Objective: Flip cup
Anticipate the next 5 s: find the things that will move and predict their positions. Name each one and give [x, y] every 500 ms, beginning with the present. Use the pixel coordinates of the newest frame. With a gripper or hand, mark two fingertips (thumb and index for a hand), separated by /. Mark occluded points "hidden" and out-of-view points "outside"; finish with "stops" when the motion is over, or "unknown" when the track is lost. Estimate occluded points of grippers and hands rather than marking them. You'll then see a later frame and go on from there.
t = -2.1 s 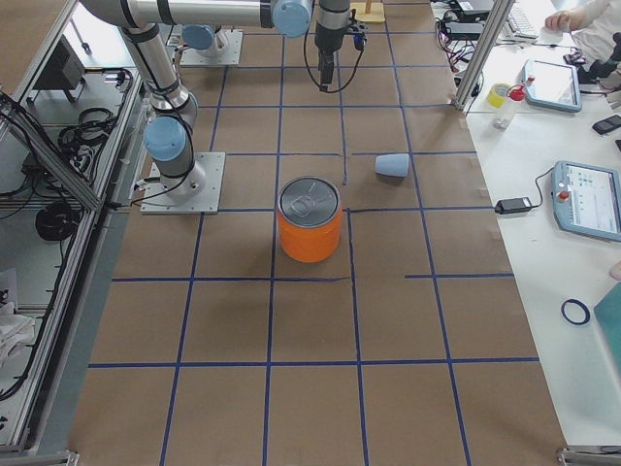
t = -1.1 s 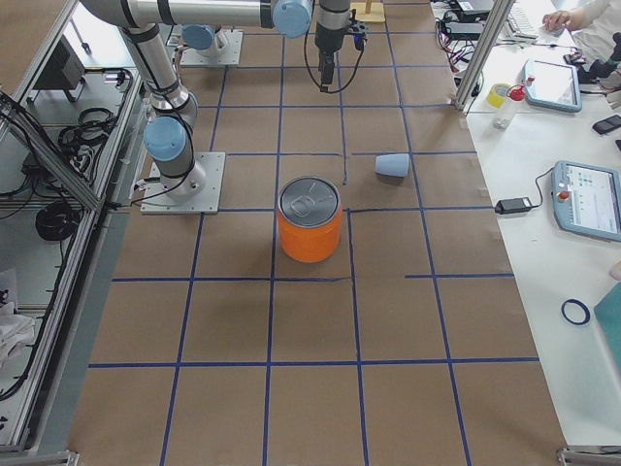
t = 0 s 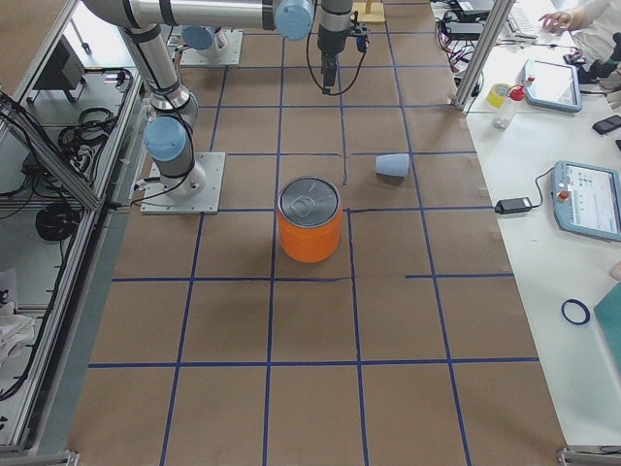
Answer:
light blue cup: [392, 165] [392, 165] [392, 165] [392, 165] [392, 165] [392, 165] [390, 142] [389, 119] [387, 96] [374, 88] [360, 81]
person's hand: [548, 25]/[540, 20] [546, 17]/[538, 14] [544, 9]/[536, 8] [543, 5]/[536, 5] outside outside outside outside outside outside [555, 12]/[548, 12]
robot's right gripper: [325, 75]/[326, 94] [339, 85]/[335, 103] [364, 109]/[361, 127] [379, 132]/[377, 150] [388, 150]/[387, 168] [392, 157]/[391, 175] [394, 159]/[393, 174] [397, 134]/[401, 148] [383, 99]/[392, 110] [366, 85]/[382, 88] [351, 81]/[368, 77]

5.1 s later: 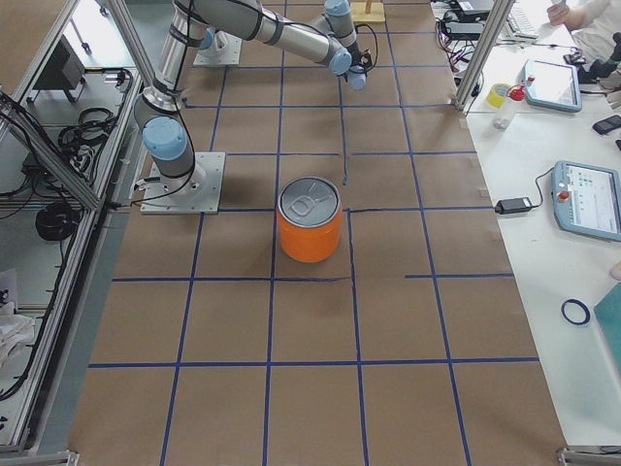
robot's left gripper: outside outside outside outside outside [346, 8]/[352, 7] [349, 33]/[353, 26] [349, 55]/[350, 47] [349, 68]/[350, 60] [353, 71]/[354, 64] [359, 65]/[359, 65]
robot's right gripper: [348, 81]/[366, 76] [342, 85]/[359, 80] [340, 84]/[357, 80] [339, 84]/[356, 80] [339, 79]/[359, 75] [353, 66]/[375, 65] [372, 64]/[390, 75] [356, 74]/[366, 90] [348, 77]/[354, 94] [357, 88]/[360, 105] [356, 86]/[358, 104]

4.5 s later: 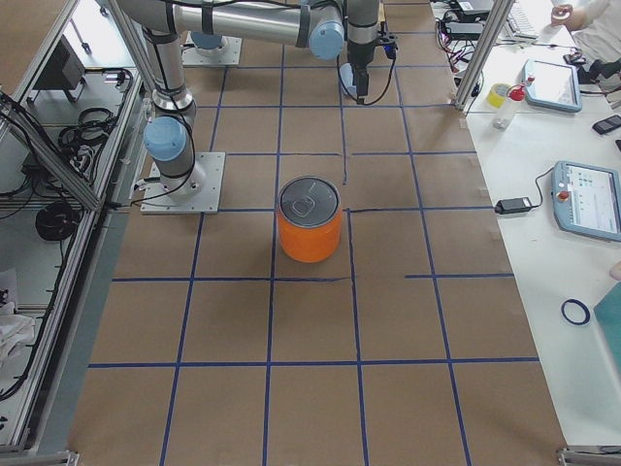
light blue cup: [349, 79] [359, 71] [367, 58] [374, 32] [376, 23] hidden hidden hidden hidden hidden hidden
robot's left gripper: [352, 71]/[354, 64] [358, 66]/[358, 65] [374, 46]/[375, 46] [381, 27]/[381, 27] [377, 24]/[376, 25] [376, 28]/[376, 28] [376, 23]/[375, 30] outside/[371, 10] outside outside outside
robot's right gripper: [356, 86]/[360, 104] [357, 86]/[358, 105] [353, 80]/[354, 99] [350, 78]/[351, 98] [349, 79]/[350, 98] stops

